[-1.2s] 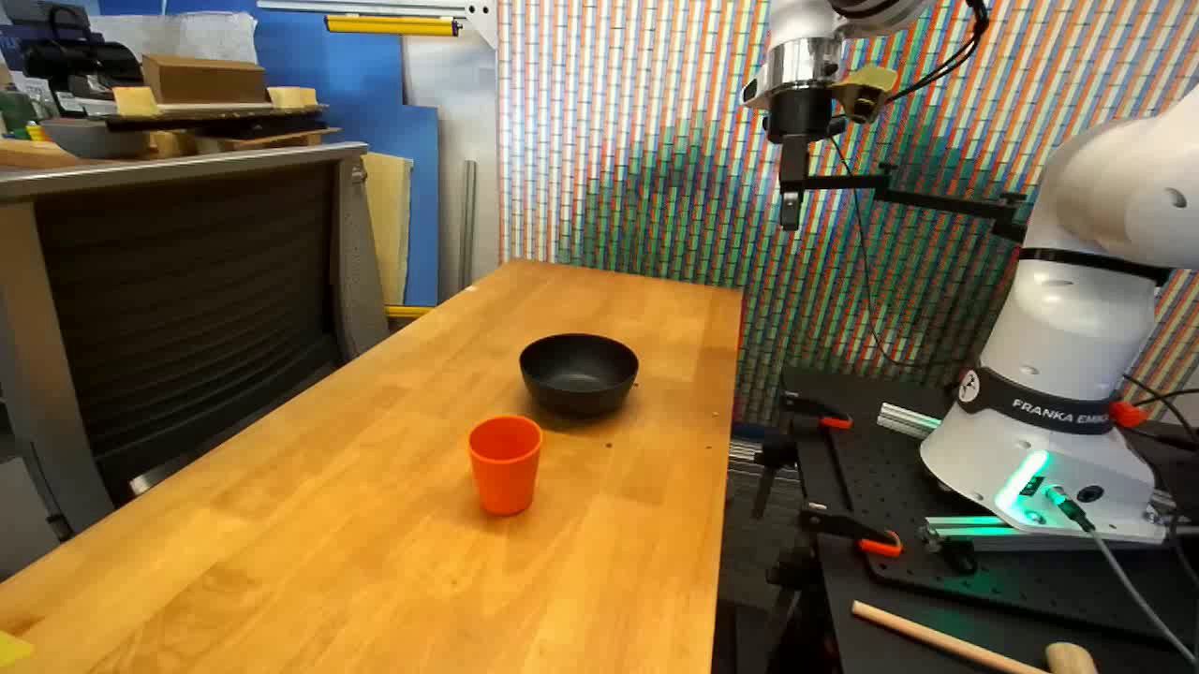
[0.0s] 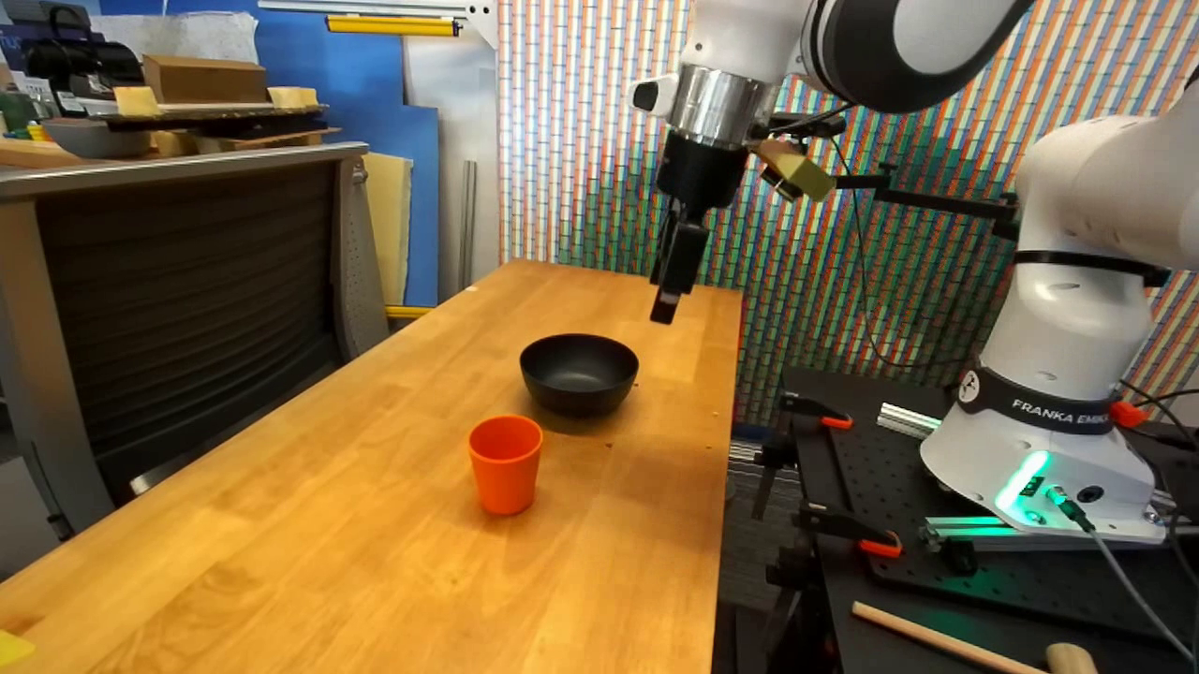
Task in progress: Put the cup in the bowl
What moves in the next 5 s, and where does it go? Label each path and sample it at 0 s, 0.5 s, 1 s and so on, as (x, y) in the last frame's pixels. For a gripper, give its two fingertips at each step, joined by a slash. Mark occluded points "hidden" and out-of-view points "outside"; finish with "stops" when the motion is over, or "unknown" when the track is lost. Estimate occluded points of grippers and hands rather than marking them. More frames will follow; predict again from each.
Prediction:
orange cup: (506, 464) (506, 464) (506, 464) (500, 465) (502, 453) (554, 411) (585, 311) (622, 293) (603, 347) (594, 370) (590, 372)
gripper: (657, 285)/(660, 320) (578, 342)/(580, 400) (501, 365)/(496, 428) (492, 406)/(488, 465) (496, 428)/(494, 449) (558, 408)/(558, 413) (589, 287)/(587, 290) (634, 294)/(631, 297) (617, 349)/(615, 352) (605, 366)/(594, 385) (618, 317)/(607, 357)

